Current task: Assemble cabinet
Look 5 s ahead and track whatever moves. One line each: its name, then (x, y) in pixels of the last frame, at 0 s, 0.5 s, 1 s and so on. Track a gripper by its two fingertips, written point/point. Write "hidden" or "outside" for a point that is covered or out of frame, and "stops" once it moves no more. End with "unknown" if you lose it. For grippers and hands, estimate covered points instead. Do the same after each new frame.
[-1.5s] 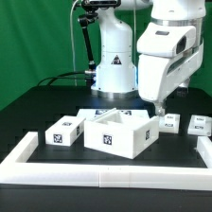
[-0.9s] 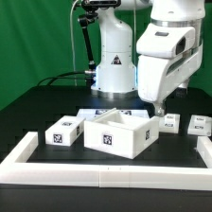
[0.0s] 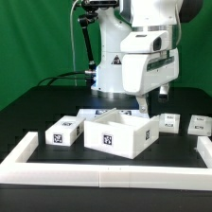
white cabinet body: (122, 133) (122, 133) (122, 133) (122, 133) (124, 132) (124, 131) (124, 135) (131, 142) (149, 147) (155, 148) (174, 152)
gripper: (146, 111)/(161, 103) (137, 114)/(154, 105) (139, 123)/(155, 114) (140, 131)/(156, 121) (145, 128)/(152, 123) (148, 126)/(149, 125) (146, 127)/(147, 126) (149, 131)/(149, 131) (156, 135)/(156, 134) (163, 137)/(163, 136) (182, 141)/(182, 141)

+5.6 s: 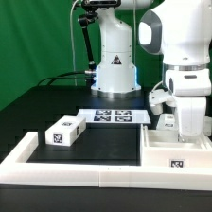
white cabinet door: (200, 125) (200, 125) (200, 125) (200, 125) (200, 125) (200, 125) (200, 125) (200, 125) (200, 125) (186, 116) (179, 114)
gripper: (183, 142)/(182, 140) (182, 144)/(178, 134) (178, 119)/(178, 110) (196, 114)/(199, 106) (197, 114)/(200, 107) (202, 118)/(205, 110) (199, 124)/(203, 115) (199, 124)/(201, 119) (201, 122)/(201, 121) (190, 113)/(190, 112) (178, 110)/(178, 109)

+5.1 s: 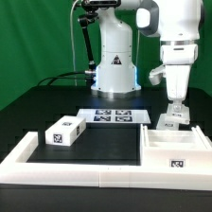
white cabinet body: (177, 152) (177, 152) (177, 152) (177, 152) (176, 153) (176, 153) (176, 153) (176, 153) (175, 151) (173, 150) (173, 151)
white cabinet door: (178, 114) (179, 115) (179, 117) (179, 117) (180, 119) (180, 120) (180, 122) (182, 124) (185, 128) (185, 133) (186, 137)
gripper: (178, 110)/(178, 109) (176, 111)/(175, 110) (179, 113)/(179, 112) (180, 113)/(179, 112) (179, 114)/(179, 113) (180, 116)/(180, 115) (179, 119)/(179, 118) (179, 120)/(179, 119) (185, 123)/(185, 122) (185, 127)/(184, 126) (185, 133)/(185, 132)

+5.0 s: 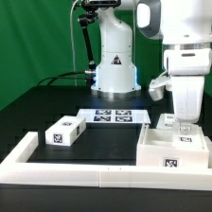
gripper: (185, 133)/(185, 132) (186, 136)/(186, 135) (183, 135)/(182, 126) (178, 111)/(179, 103) (173, 108)/(177, 100) (173, 108)/(177, 100) (175, 110)/(177, 103) (172, 117)/(175, 109) (170, 121)/(173, 112) (171, 122)/(173, 116) (172, 120)/(173, 119)

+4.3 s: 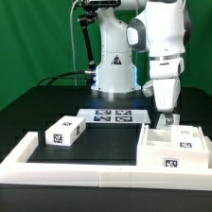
white cabinet door: (168, 123) (168, 124) (168, 124) (166, 119) (163, 115) (161, 114) (159, 114) (155, 116) (155, 116) (158, 114) (159, 116)
gripper: (171, 123)/(173, 114) (172, 120)/(173, 118) (173, 120)/(173, 119) (171, 115)/(171, 114) (166, 109)/(166, 108) (160, 111)/(160, 110) (163, 110)/(163, 109) (160, 111)/(160, 110) (160, 111)/(161, 110) (166, 108)/(166, 107) (162, 112)/(162, 112)

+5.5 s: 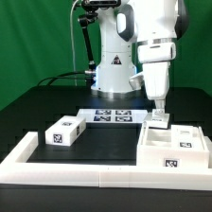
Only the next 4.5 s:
white cabinet door: (186, 141) (186, 142) (183, 142) (181, 142) stops
white cabinet door: (157, 120) (156, 122) (151, 124) (149, 124) (149, 124) (148, 124) (150, 130) (151, 134) (153, 139) (153, 141)
gripper: (161, 115)/(161, 114) (161, 117)/(161, 117) (155, 118)/(155, 117) (153, 118)/(153, 118) (151, 119)/(151, 118) (151, 118)/(151, 117) (154, 125)/(153, 124) (154, 127)/(153, 126) (156, 134)/(156, 133) (156, 135)/(155, 133)

